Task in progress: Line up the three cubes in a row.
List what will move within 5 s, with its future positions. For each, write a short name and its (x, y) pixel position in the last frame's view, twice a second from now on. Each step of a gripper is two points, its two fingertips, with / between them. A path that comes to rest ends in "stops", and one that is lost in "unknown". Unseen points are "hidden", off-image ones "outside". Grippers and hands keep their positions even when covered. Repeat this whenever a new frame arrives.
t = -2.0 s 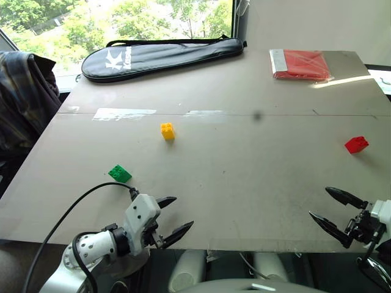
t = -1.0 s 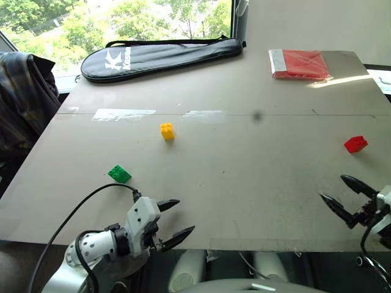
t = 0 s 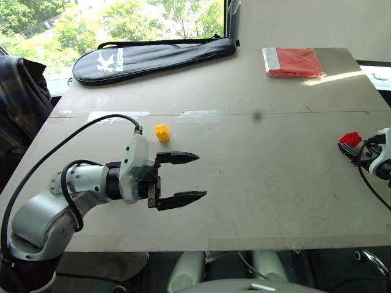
red cube: (350, 141) (341, 145) (298, 155) (282, 162) (281, 164) (280, 166) (280, 166) (283, 167) stops
green cube: hidden hidden hidden hidden hidden hidden (113, 177) (118, 174) (120, 173) (119, 173) (132, 171)
left gripper: (199, 157)/(207, 192) (205, 159)/(213, 195) (211, 165)/(217, 203) (211, 165)/(216, 203) (208, 163)/(214, 199) (206, 161)/(212, 196) (188, 156)/(204, 181) (119, 172)/(147, 185) (101, 184)/(128, 197) (114, 167)/(137, 178) (129, 169)/(143, 173)
right gripper: (364, 140)/(338, 143) (349, 143)/(333, 147) (304, 154)/(289, 157) (290, 161)/(272, 164) (290, 164)/(269, 167) (292, 166)/(266, 170) (303, 164)/(281, 180) (306, 172)/(301, 206) (308, 173)/(306, 212) (304, 169)/(301, 206) (304, 167)/(300, 204)

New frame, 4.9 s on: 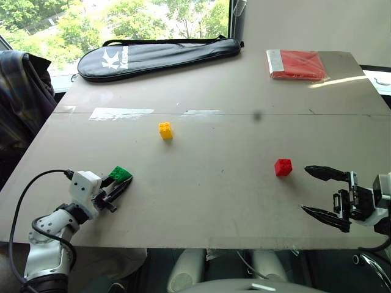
green cube: (120, 175) (177, 154) (214, 159) (251, 164) (254, 165) (257, 165) (259, 166) stops
left gripper: (118, 174)/(133, 177) (173, 151)/(186, 159) (212, 154)/(221, 165) (251, 157)/(257, 172) (255, 157)/(259, 172) (258, 155)/(261, 173) (261, 153)/(263, 173) (204, 119)/(216, 135) (147, 119)/(169, 126) (161, 134)/(180, 134) (165, 129)/(183, 129)
right gripper: (304, 168)/(300, 205) (305, 165)/(301, 202) (313, 168)/(304, 200) (321, 172)/(307, 198) (321, 172)/(307, 198) (321, 172)/(307, 197) (321, 172)/(307, 197) (309, 150)/(297, 178) (307, 150)/(294, 177) (312, 156)/(298, 183) (312, 154)/(298, 180)

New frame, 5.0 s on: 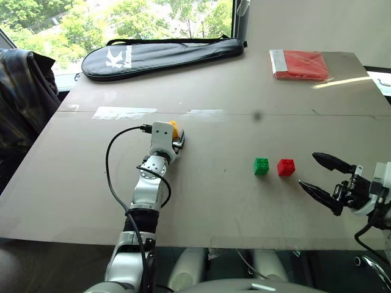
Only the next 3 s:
yellow cube: (171, 129) (193, 138) (217, 148) (230, 162) (233, 163) stops
left gripper: (165, 129)/(183, 129) (189, 136)/(202, 141) (214, 145)/(221, 155) (228, 156)/(231, 170) (231, 157)/(234, 170) (220, 158)/(224, 177) (200, 165)/(206, 182)
right gripper: (312, 154)/(298, 180) (314, 156)/(301, 182) (317, 161)/(304, 188) (319, 168)/(306, 196) (319, 168)/(306, 197) (320, 171)/(307, 198) (322, 175)/(309, 199)

